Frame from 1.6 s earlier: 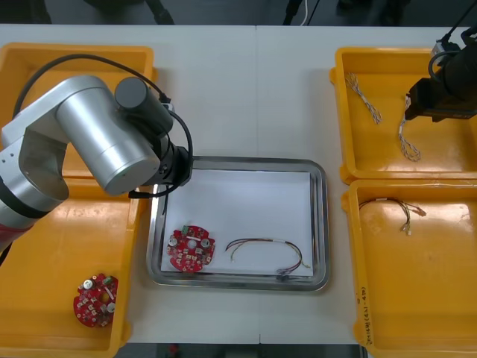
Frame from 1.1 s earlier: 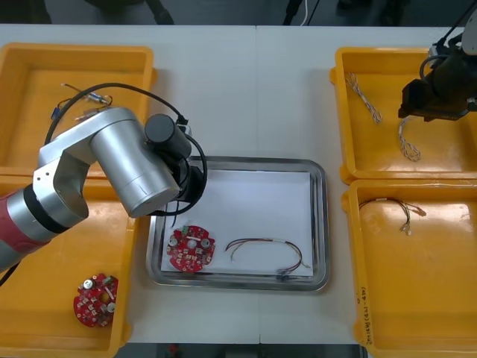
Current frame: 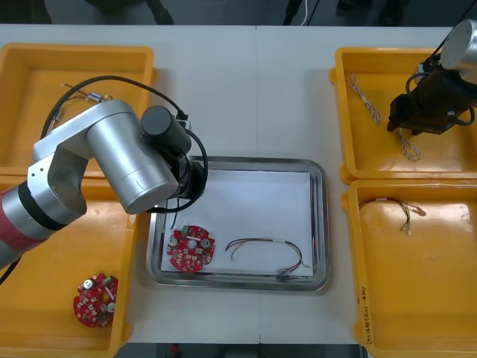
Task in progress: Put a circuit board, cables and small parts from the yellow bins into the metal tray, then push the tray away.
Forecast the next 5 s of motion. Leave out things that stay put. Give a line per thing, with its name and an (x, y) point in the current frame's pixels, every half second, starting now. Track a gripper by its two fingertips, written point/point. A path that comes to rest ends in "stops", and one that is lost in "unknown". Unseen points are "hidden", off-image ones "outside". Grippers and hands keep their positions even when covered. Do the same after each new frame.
white twisted cable bundle: (405, 132) (405, 132) (405, 132) (405, 132) (404, 132) (402, 131) (413, 114) (409, 83) (374, 93) (330, 138) (287, 183)
robot's left gripper: (196, 186)/(173, 183) (186, 173)/(161, 172) (133, 144)/(106, 146) (82, 124)/(53, 129) (41, 112)/(12, 115) (16, 114)/outside (21, 115)/outside (23, 103)/outside (56, 107)/(34, 104) (68, 113)/(47, 110) (69, 115)/(48, 112)
robot's right gripper: (389, 131)/(409, 135) (387, 132)/(408, 136) (387, 130)/(408, 134) (385, 129)/(406, 134) (388, 130)/(402, 133) (394, 130)/(395, 130) (408, 115)/(409, 115) (417, 70)/(418, 70) (346, 92)/(347, 92) (303, 139)/(303, 138) (287, 181)/(287, 180)

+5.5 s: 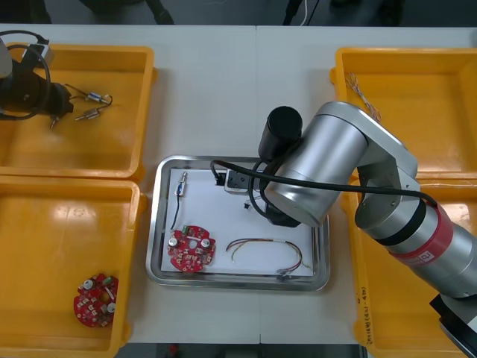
small blue and silver solenoid with black wire: (58, 111) (58, 111) (60, 112) (62, 116) (42, 106) (42, 112) (61, 114) (100, 116) hidden hidden hidden
robot's left gripper: (73, 110)/(53, 108) (74, 118)/(53, 116) (67, 117)/(60, 117) (68, 123)/(61, 122) (45, 114)/(38, 112) (45, 120)/(37, 118) (65, 117)/(56, 115) (116, 136)/(107, 135) (168, 169)/(159, 170) (202, 185)/(194, 186) (206, 192)/(199, 192)
robot's right gripper: (279, 198)/(279, 197) (273, 199)/(273, 198) (272, 212)/(276, 189) (282, 210)/(287, 187) (277, 143)/(292, 121) (337, 115)/(360, 103) (407, 113)/(434, 111) (457, 137)/outside (475, 171)/outside (473, 174)/outside (464, 172)/outside

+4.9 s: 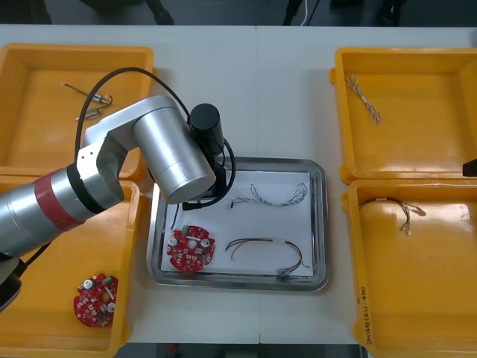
robot's left gripper: (206, 191)/(198, 192) (214, 190)/(195, 192) (214, 187)/(190, 189) (191, 163)/(165, 169) (128, 127)/(100, 130) (65, 128)/(36, 131) (37, 162)/(7, 164) (22, 187)/outside (15, 193)/outside stops
robot's right gripper: (464, 172)/outside (463, 172)/outside (463, 173)/outside (463, 173)/outside (449, 173)/outside (391, 175)/(415, 171) (322, 203)/(342, 186) (261, 238)/(277, 213) (239, 261)/(245, 232) (241, 277)/(245, 249) (240, 285)/(244, 257)

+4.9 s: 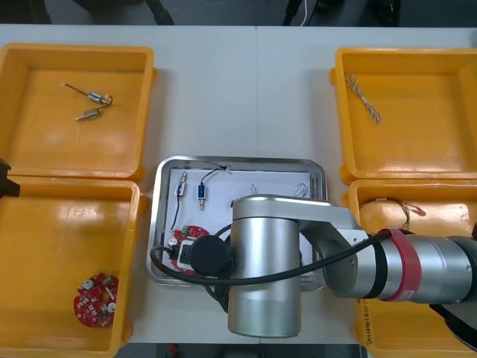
small blue and silver solenoid with black wire: (180, 194) (180, 194) (180, 194) (180, 193) (182, 189) (193, 184) (192, 186) (189, 178) (192, 161) (193, 151) (194, 147)
small blue and silver solenoid with black wire: (203, 187) (203, 187) (203, 187) (204, 186) (207, 183) (217, 180) (217, 180) (214, 173) (216, 155) (217, 146) (217, 141)
white twisted cable bundle: (272, 200) (272, 200) (272, 200) (272, 199) (274, 198) (284, 201) (284, 197) (281, 187) (282, 168) (282, 158) (282, 154)
metal tray lined with white paper: (238, 223) (238, 223) (238, 223) (239, 222) (241, 220) (247, 220) (248, 216) (247, 207) (249, 186) (250, 175) (250, 170)
round red circuit board: (191, 248) (191, 248) (191, 248) (191, 247) (193, 244) (199, 238) (201, 239) (200, 231) (203, 211) (204, 201) (204, 196)
red, black and yellow cable: (271, 250) (271, 250) (271, 250) (271, 249) (273, 248) (278, 250) (280, 247) (279, 236) (280, 215) (281, 204) (280, 199)
robot's right gripper: (239, 280)/(243, 253) (236, 298)/(241, 270) (236, 293)/(241, 267) (234, 293)/(239, 267) (235, 284)/(236, 278) (238, 282)/(239, 276) (245, 283)/(245, 276) (242, 270)/(242, 264) (245, 248)/(245, 242) (244, 228)/(244, 227) (247, 221)/(247, 220)

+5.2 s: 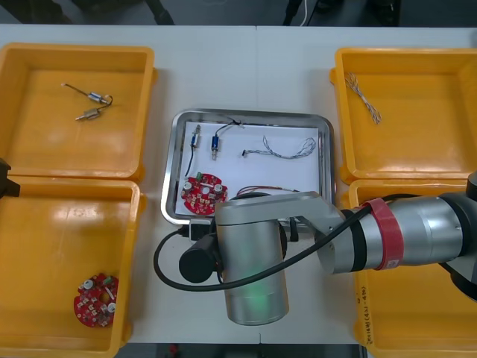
small blue and silver solenoid with black wire: (194, 145) (194, 145) (194, 145) (194, 145) (194, 145) (194, 145) (194, 145) (194, 146) (193, 140) (192, 124) (192, 112)
small blue and silver solenoid with black wire: (218, 139) (218, 139) (218, 139) (218, 139) (218, 139) (218, 139) (218, 140) (217, 140) (217, 135) (215, 118) (214, 106)
white twisted cable bundle: (282, 152) (282, 152) (282, 152) (282, 152) (282, 152) (282, 152) (282, 152) (282, 153) (280, 148) (278, 131) (276, 116)
metal tray lined with white paper: (250, 169) (250, 169) (250, 169) (250, 169) (250, 169) (250, 169) (250, 169) (250, 169) (248, 163) (247, 146) (246, 132)
round red circuit board: (204, 194) (204, 194) (204, 194) (204, 194) (204, 194) (204, 194) (204, 194) (203, 195) (203, 189) (202, 170) (203, 157)
red, black and yellow cable: (280, 197) (280, 197) (280, 197) (280, 197) (280, 197) (280, 197) (280, 197) (280, 198) (279, 192) (277, 173) (276, 157)
robot's right gripper: (251, 225)/(251, 225) (250, 226)/(251, 216) (249, 234)/(250, 208) (252, 239)/(253, 213) (248, 240)/(249, 215) (248, 240)/(250, 216) (248, 232)/(248, 222) (247, 228)/(248, 222) (246, 223)/(247, 217) (246, 199)/(246, 194) (247, 182)/(247, 177)

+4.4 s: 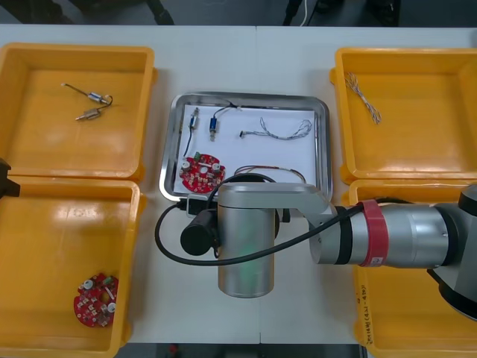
small blue and silver solenoid with black wire: (192, 127) (192, 115) (192, 103) (189, 92) (186, 81) (188, 72) (189, 66) stops
small blue and silver solenoid with black wire: (215, 121) (214, 108) (214, 96) (211, 86) (208, 75) (209, 66) (211, 59) stops
white twisted cable bundle: (278, 133) (276, 119) (275, 105) (272, 94) (268, 82) (269, 74) (270, 67) stops
metal tray lined with white paper: (247, 148) (246, 134) (246, 120) (244, 109) (241, 96) (241, 87) (242, 81) stops
round red circuit board: (202, 173) (203, 159) (203, 146) (202, 134) (199, 122) (200, 112) (202, 105) stops
red, black and yellow cable: (277, 176) (276, 160) (275, 145) (273, 133) (269, 120) (270, 111) (271, 104) stops
robot's right gripper: (245, 203)/(246, 198) (246, 185)/(247, 180) (248, 169)/(248, 164) (246, 157)/(246, 152) (241, 144)/(242, 139) (242, 133)/(242, 128) (242, 127)/(243, 122) (242, 135)/(243, 114) (237, 142)/(239, 119) (253, 145)/(262, 119) (279, 113)/(303, 95)

